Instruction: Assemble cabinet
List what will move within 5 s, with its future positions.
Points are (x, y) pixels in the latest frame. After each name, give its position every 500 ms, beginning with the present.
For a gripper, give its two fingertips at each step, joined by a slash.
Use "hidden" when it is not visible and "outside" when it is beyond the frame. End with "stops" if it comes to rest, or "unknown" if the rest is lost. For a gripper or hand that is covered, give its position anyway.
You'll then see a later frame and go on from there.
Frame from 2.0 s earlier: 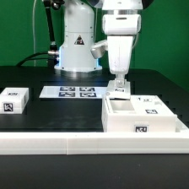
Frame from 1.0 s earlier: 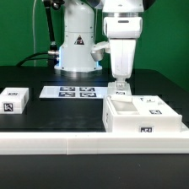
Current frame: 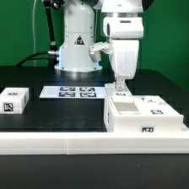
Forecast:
white cabinet door with handle: (119, 92) (120, 93) (120, 94) (123, 100) (127, 106) (128, 107) stops
gripper: (119, 89)/(119, 88) (119, 90)/(119, 90) (119, 91)/(119, 90) (123, 96)/(122, 95) (126, 104)/(126, 103) (128, 106)/(125, 101) (130, 109)/(122, 98) (130, 110)/(122, 98) (130, 110)/(122, 98) (123, 104)/(116, 93) (119, 81)/(120, 74)

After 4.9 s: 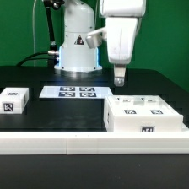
gripper: (119, 84)/(119, 76) (118, 83)/(120, 75) (105, 86)/(126, 80) (103, 86)/(132, 81) (109, 87)/(145, 85) (118, 88)/(153, 88) (120, 92)/(154, 91) (115, 95)/(150, 94) (116, 102)/(150, 101) (115, 109)/(149, 108) (113, 110)/(146, 108)

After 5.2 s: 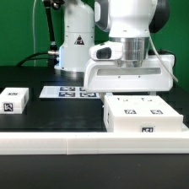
white cabinet door with handle: (128, 107) (128, 107) (127, 107) (127, 106) (126, 105) (127, 101) (127, 98) (128, 96) (129, 94) (129, 94) (127, 93)
white cabinet body: (142, 115) (142, 115) (142, 115) (141, 114) (140, 113) (141, 109) (141, 105) (141, 104) (142, 100) (142, 100) (140, 98)
gripper: (110, 111)/(144, 109) (110, 114)/(145, 112) (110, 114)/(145, 113) (120, 114)/(135, 113) (127, 114)/(128, 114) (128, 104)/(128, 104) (130, 92)/(130, 92) (130, 91)/(130, 91) (133, 79)/(133, 79) (132, 82)/(132, 82) (131, 71)/(131, 71)

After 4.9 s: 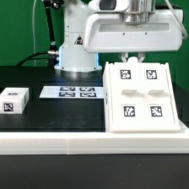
white cabinet door with handle: (127, 93) (126, 93) (125, 93) (129, 101) (132, 107) stops
white cabinet body: (140, 98) (138, 97) (138, 96) (142, 99) (146, 102) stops
gripper: (131, 71)/(131, 71) (130, 73)/(130, 73) (131, 68)/(131, 68) (133, 66)/(133, 66) (134, 63)/(134, 63) (124, 63)/(144, 63) (110, 66)/(146, 65) (106, 69)/(142, 68) (77, 73)/(113, 73) (45, 76)/(80, 76) (23, 75)/(58, 75)

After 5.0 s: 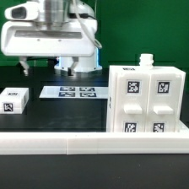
white rectangular cabinet top block: (12, 100) (12, 100) (12, 100) (13, 100) (14, 100) (18, 95) (26, 83) (46, 56) (59, 39) (74, 33) (102, 32)
gripper: (23, 75)/(58, 75) (1, 80)/(36, 81) outside/(32, 88) outside/(30, 93) outside/(30, 95) (3, 96)/(26, 95) (11, 82)/(34, 82) (38, 48)/(62, 48) (50, 32)/(76, 32) (57, 31)/(83, 31) (89, 27)/(117, 28)

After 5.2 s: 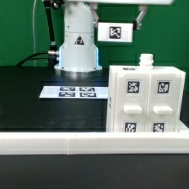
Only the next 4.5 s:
white rectangular cabinet top block: (115, 32) (119, 35) (134, 39) (149, 45) (151, 45) (151, 51) (152, 55) (151, 56) (150, 56) (147, 56)
gripper: (104, 28)/(133, 29) (105, 29)/(134, 31) (118, 35)/(148, 36) (130, 41)/(161, 42) (131, 41)/(162, 42) (132, 44)/(163, 45) (130, 50)/(161, 51) (130, 50)/(161, 51) (130, 50)/(162, 51) (134, 50)/(166, 52)

